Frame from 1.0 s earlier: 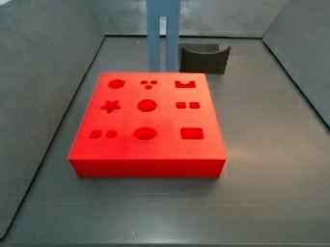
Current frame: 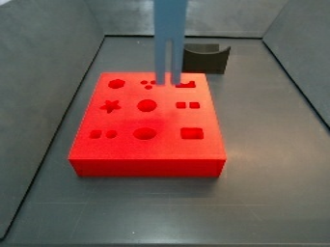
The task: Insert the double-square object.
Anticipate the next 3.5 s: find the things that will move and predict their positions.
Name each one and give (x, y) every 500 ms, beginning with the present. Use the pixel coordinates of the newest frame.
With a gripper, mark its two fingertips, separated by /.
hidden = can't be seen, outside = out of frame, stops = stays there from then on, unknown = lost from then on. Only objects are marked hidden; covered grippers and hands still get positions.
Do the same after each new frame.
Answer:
blue double-square peg: (170, 28) (192, 29) (208, 43) (205, 54) (196, 61) (193, 61) (194, 64) (193, 87)
robot gripper: outside outside (193, 15)/(230, 15) (191, 32)/(225, 32) (183, 40)/(217, 40) (179, 41)/(213, 41) (181, 44)/(215, 44) (179, 71)/(209, 71)

